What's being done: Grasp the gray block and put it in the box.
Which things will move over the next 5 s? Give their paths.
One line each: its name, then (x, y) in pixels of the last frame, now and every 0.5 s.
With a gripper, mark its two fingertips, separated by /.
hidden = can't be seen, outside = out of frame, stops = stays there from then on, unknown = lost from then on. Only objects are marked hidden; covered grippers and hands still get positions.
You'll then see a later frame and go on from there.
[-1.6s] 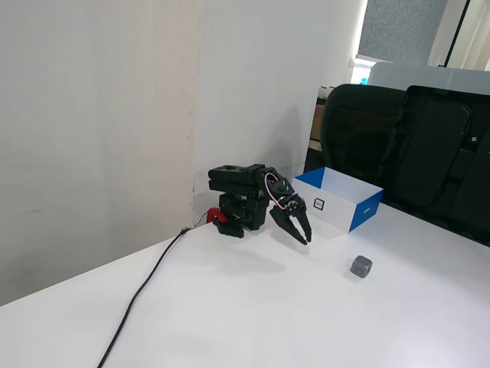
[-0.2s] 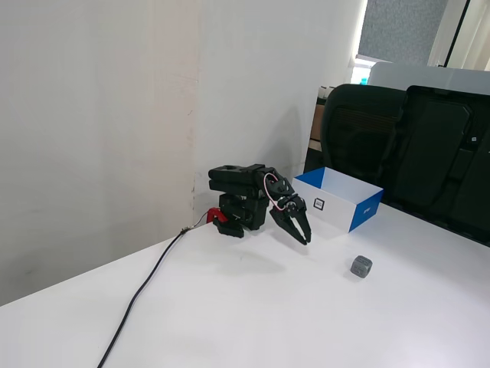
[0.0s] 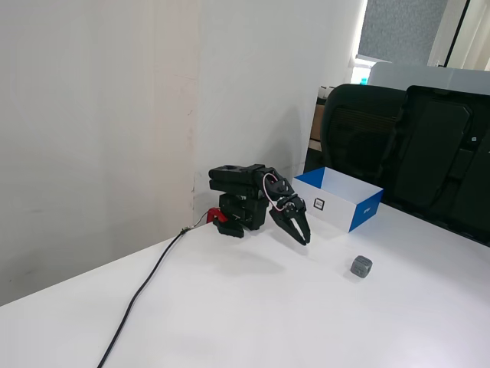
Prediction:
gripper: (305, 245)/(309, 242) (305, 243)/(309, 241) (305, 241)/(310, 240) (308, 241)/(313, 241) (311, 243)/(319, 243) (318, 246)/(342, 244) (327, 246)/(356, 245) (333, 252)/(365, 251) (338, 256)/(370, 256) (341, 261)/(372, 261) (344, 266)/(375, 267)

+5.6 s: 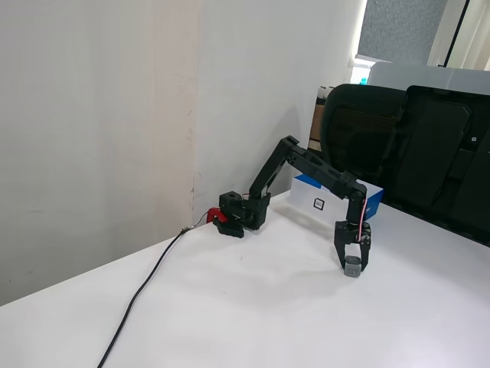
gray block: (352, 267) (344, 255) (345, 225) (345, 193) (343, 169) (337, 162) (342, 176) (351, 204) stops
gripper: (344, 268)/(362, 271) (335, 257)/(353, 260) (337, 229)/(354, 228) (339, 200)/(353, 195) (338, 176)/(348, 171) (333, 169)/(341, 164) (334, 169)/(345, 159) (336, 170)/(354, 155) (339, 179)/(353, 174) (329, 191)/(339, 188) (320, 203)/(325, 202)

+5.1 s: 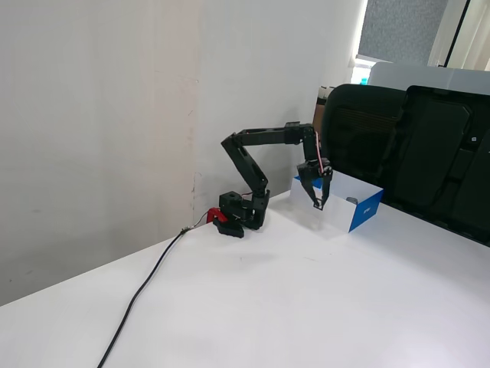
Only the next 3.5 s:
gripper: (318, 205)/(322, 205) (308, 226)/(313, 224) (303, 243)/(307, 241) stops

